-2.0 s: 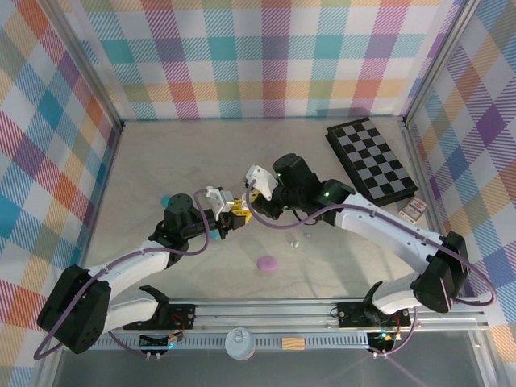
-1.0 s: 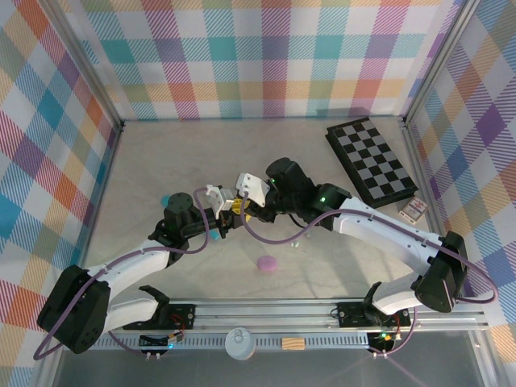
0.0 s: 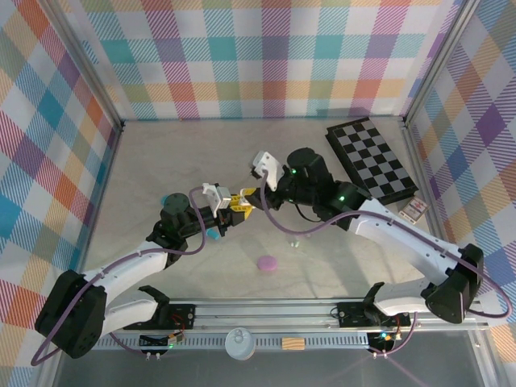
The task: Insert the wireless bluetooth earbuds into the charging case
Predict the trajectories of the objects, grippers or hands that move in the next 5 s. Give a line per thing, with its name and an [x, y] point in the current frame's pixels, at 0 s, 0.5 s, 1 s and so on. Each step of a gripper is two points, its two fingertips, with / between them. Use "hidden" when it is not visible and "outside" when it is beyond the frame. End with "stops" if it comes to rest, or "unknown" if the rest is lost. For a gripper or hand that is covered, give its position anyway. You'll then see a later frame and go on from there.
white charging case: [248, 198] [248, 198] [248, 201] [248, 200] [248, 201] [249, 205] [250, 206] [249, 209] [248, 210] [248, 211] [251, 197]
robot's left gripper: [249, 203]/[251, 206] [249, 202]/[251, 206] [249, 205]/[251, 208] [249, 205]/[251, 208] [249, 204]/[251, 208] [249, 207]/[250, 211] [250, 207]/[251, 211] [247, 207]/[248, 211] [248, 212]/[249, 217] [248, 214]/[249, 218] [239, 191]/[249, 224]
robot's right gripper: [245, 191]/[255, 175] [249, 186]/[262, 172] [246, 192]/[258, 178] [246, 199]/[258, 184] [245, 200]/[256, 184] [244, 184]/[256, 171] [245, 192]/[257, 179] [255, 204]/[266, 186] [259, 219]/[259, 203] [254, 219]/[254, 211] [254, 209]/[254, 203]

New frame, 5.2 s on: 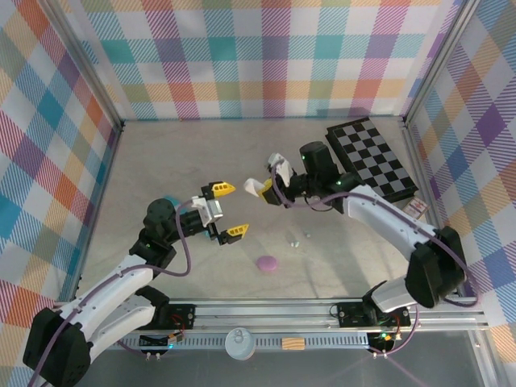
white charging case: [254, 187] [266, 173] [267, 172] stops
pink charging case: [267, 264] [267, 264] [267, 264] [267, 264] [267, 264] [266, 263] [266, 262] [271, 239] [270, 219] stops
robot's left gripper: [236, 191]/[248, 224] [236, 197]/[250, 227] [235, 198]/[249, 227] [230, 200]/[247, 227] [210, 192]/[234, 213] [204, 190]/[229, 208] [203, 190]/[229, 208] [212, 194]/[235, 214] [248, 210]/[258, 239] [262, 212]/[265, 234] [266, 217]/[268, 234]
robot's right gripper: [260, 193]/[262, 190] [267, 178]/[270, 179] [267, 171]/[274, 174] [277, 187]/[294, 180] [270, 268]/[271, 241] [276, 275]/[275, 253] [270, 268]/[269, 255] [271, 255]/[271, 245] [276, 224]/[277, 212] [272, 230]/[272, 219] [271, 231]/[271, 220]

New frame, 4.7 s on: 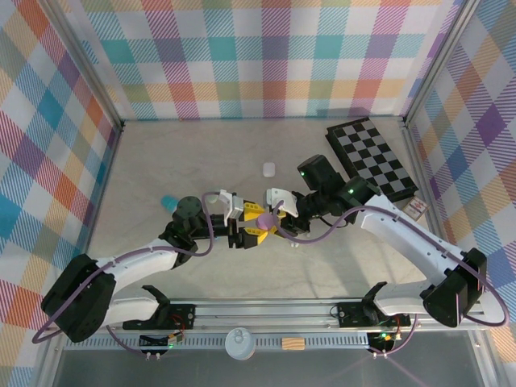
robot's left gripper: [265, 214]/[267, 232] [266, 219]/[267, 233] [267, 222]/[268, 232] stops
robot's right gripper: [271, 231]/[271, 220] [271, 231]/[270, 220] [271, 232]/[271, 221] [271, 235]/[270, 215] [273, 229]/[274, 207] [275, 217]/[281, 191] [298, 190]/[313, 169] [316, 191]/[334, 187] [323, 201]/[332, 196] stops

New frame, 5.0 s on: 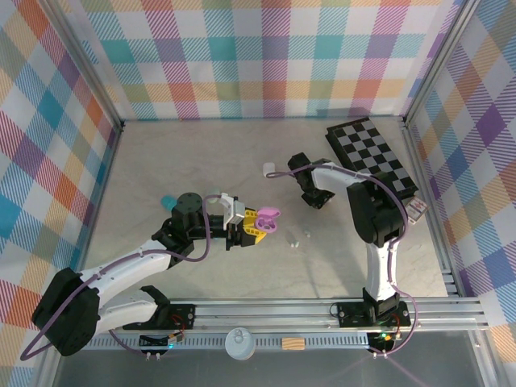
pink charging case: [267, 220] [266, 220] [266, 220] [266, 221] [266, 221] [268, 219] [270, 207] [272, 192] stops
robot's left gripper: [265, 223]/[266, 232] [265, 223]/[265, 233] [264, 223]/[265, 233] [264, 224]/[265, 234] [264, 224]/[265, 234] [265, 221]/[266, 231] [268, 210]/[270, 218] [270, 196]/[272, 204] stops
robot's right gripper: [324, 201]/[329, 196] [325, 198]/[330, 193] [327, 198]/[332, 193] [327, 198]/[330, 195] [321, 187]/[326, 187] [316, 190]/[321, 191] [300, 185]/[305, 185] [289, 195]/[293, 193] [279, 198]/[282, 195] [278, 196]/[280, 194] [276, 200]/[281, 195]

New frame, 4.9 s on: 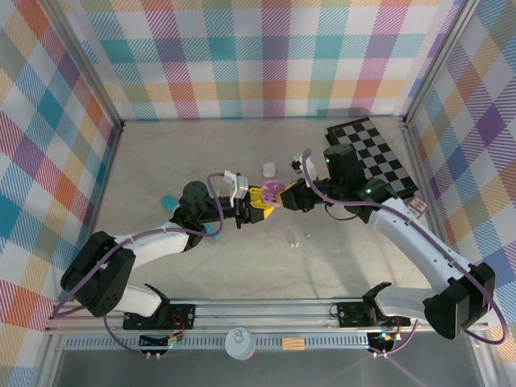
pink charging case: [273, 193] [271, 193] [263, 196] [260, 198] [260, 200] [260, 202] [259, 201] [260, 188] [268, 174] [272, 169] [271, 169]
pink earbud: [276, 199] [275, 199] [267, 202] [264, 204] [264, 206] [264, 208] [263, 207] [265, 193] [273, 179] hidden hidden
pink earbud: hidden hidden [316, 196] [316, 196] [316, 196] [316, 196] [316, 196] hidden [299, 172] hidden hidden
robot's left gripper: [271, 197]/[273, 206] [269, 197]/[271, 205] [261, 198]/[263, 207] [258, 202]/[260, 211] [257, 204]/[260, 213] [257, 205]/[260, 214] [257, 203]/[259, 212] [259, 191]/[263, 200] [267, 179]/[272, 187] [272, 174]/[277, 181] [272, 174]/[277, 181]
robot's right gripper: [277, 198]/[280, 195] [284, 197]/[293, 188] [313, 178]/[327, 180] [313, 190]/[322, 190] [312, 192]/[319, 193] [312, 192]/[316, 193] [314, 193]/[317, 194] [312, 172]/[315, 173] [297, 164]/[300, 166] [272, 171]/[275, 171] [268, 167]/[271, 168]

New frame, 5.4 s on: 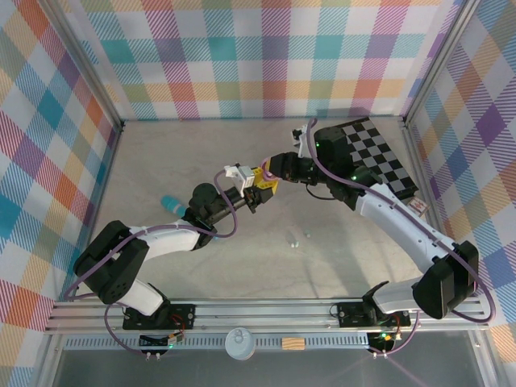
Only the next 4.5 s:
robot's right gripper: [266, 166]/[269, 166] [264, 165]/[270, 167] [267, 164]/[276, 166] [273, 175]/[283, 167] [274, 189]/[279, 174] [268, 186]/[272, 173] [265, 181]/[268, 170] [264, 180]/[267, 173] stops

